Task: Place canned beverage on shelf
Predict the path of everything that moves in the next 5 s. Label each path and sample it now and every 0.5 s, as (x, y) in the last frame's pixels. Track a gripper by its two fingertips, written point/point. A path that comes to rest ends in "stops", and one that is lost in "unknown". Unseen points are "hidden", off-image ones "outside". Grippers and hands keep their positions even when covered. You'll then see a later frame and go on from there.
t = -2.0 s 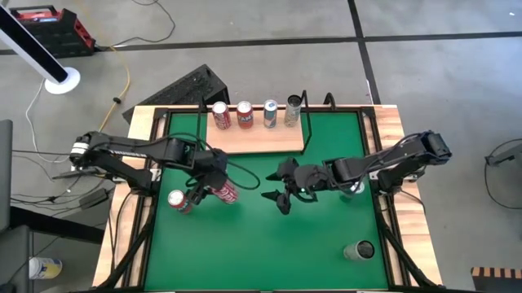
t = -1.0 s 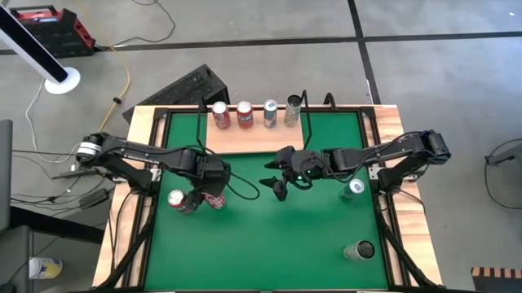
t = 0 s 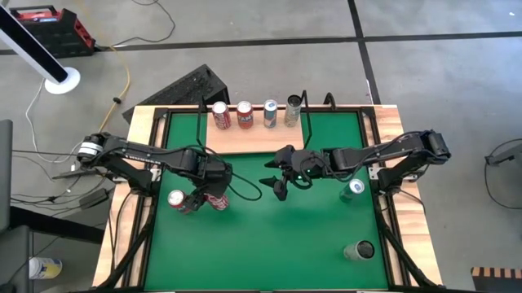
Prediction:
robot's left gripper: (217, 186)/(208, 200) (220, 185)/(209, 201) (219, 179)/(207, 198) (208, 175)/(199, 194) (201, 166)/(194, 186) (212, 158)/(208, 182) (215, 166)/(214, 188) (218, 170)/(216, 192) (219, 171)/(217, 194) (219, 176)/(217, 197) (221, 181)/(219, 203)
robot's right gripper: (259, 181)/(265, 166) (259, 181)/(265, 166) (259, 181)/(265, 166) (259, 181)/(265, 166) (259, 177)/(265, 162) (260, 185)/(264, 171) (263, 184)/(267, 171) (268, 181)/(271, 168) (269, 184)/(272, 170) (269, 181)/(272, 167) (268, 173)/(272, 160)

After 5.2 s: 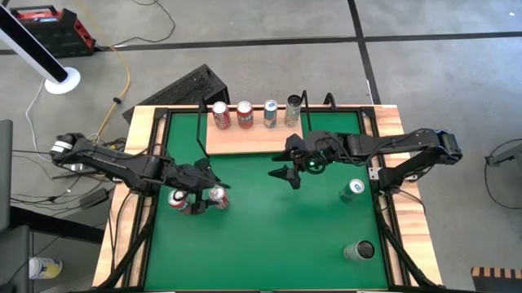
dark red soda can: (219, 197) (219, 197) (218, 197) (222, 166) (222, 143) (223, 138) stops
robot's left gripper: (221, 183)/(220, 204) (222, 186)/(220, 206) (222, 188)/(221, 204) (226, 164)/(226, 180) (222, 126)/(224, 141) (227, 128)/(228, 142) (225, 126)/(227, 139) (223, 125)/(225, 140) (223, 122)/(226, 139) (223, 121)/(226, 139) (219, 143)/(219, 147)

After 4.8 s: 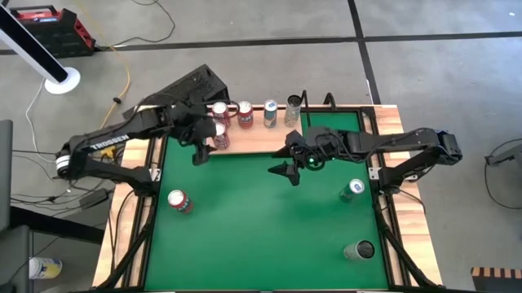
robot's left gripper: (216, 135)/(218, 149) (221, 145)/(221, 145) (222, 144)/(222, 144) (222, 140)/(222, 140) (223, 140)/(223, 140) (183, 184)/(183, 184) (172, 190)/(171, 196) (179, 179)/(179, 198) (179, 182)/(179, 201) (179, 190)/(180, 208) (179, 190)/(180, 208)

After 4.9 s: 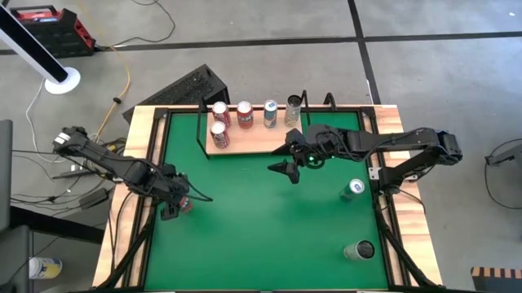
orange-red soda can: (180, 202) (183, 203) (206, 193) (230, 180) (245, 162) (249, 146) (248, 140) (246, 139) stops
robot's left gripper: (179, 190)/(180, 208) (181, 193)/(181, 208) (204, 182)/(203, 197) (230, 174)/(228, 189) (247, 151)/(246, 165) (249, 136)/(248, 150) (246, 127)/(246, 141) stops
robot's right gripper: (268, 168)/(271, 154) (268, 168)/(271, 154) (275, 168)/(278, 155) (288, 165)/(291, 150) (286, 166)/(290, 150) (285, 159)/(291, 144) (286, 147)/(293, 134) (287, 145)/(294, 132) (287, 140)/(295, 127) stops

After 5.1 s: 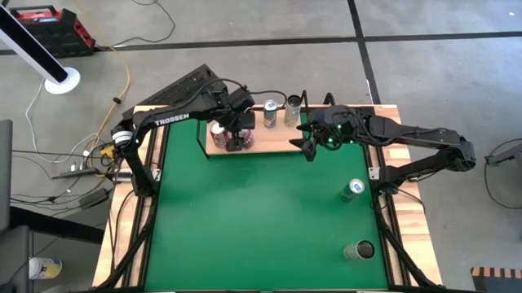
robot's left gripper: (245, 125)/(245, 141) (247, 122)/(247, 139) (248, 121)/(248, 138) (235, 114)/(237, 133) (204, 120)/(210, 137) (200, 127)/(206, 143) (200, 128)/(206, 144) (201, 128)/(206, 144) (201, 128)/(207, 144) (190, 121)/(194, 139) (196, 133)/(198, 147)
robot's right gripper: (289, 141)/(296, 128) (289, 141)/(296, 128) (289, 141)/(296, 128) (279, 142)/(287, 130) (247, 152)/(253, 139) (234, 153)/(238, 145) (238, 144)/(238, 143) (239, 138)/(239, 137) (257, 153)/(258, 151) (322, 168)/(323, 167) (340, 170)/(351, 165)

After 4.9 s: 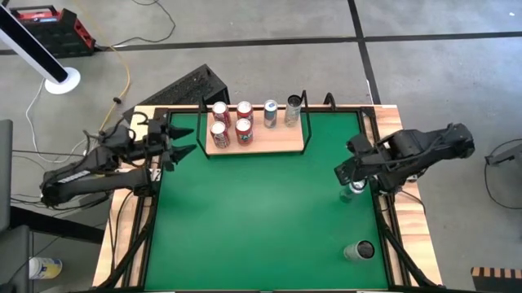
robot's right gripper: (342, 168)/(350, 164) (341, 184)/(361, 181) (347, 193)/(366, 195) (347, 189)/(366, 191) (348, 183)/(366, 186) (348, 183)/(366, 185) (348, 185)/(363, 186) (318, 167)/(333, 164) (277, 141)/(287, 130) (268, 134)/(273, 120) (268, 131)/(273, 118)

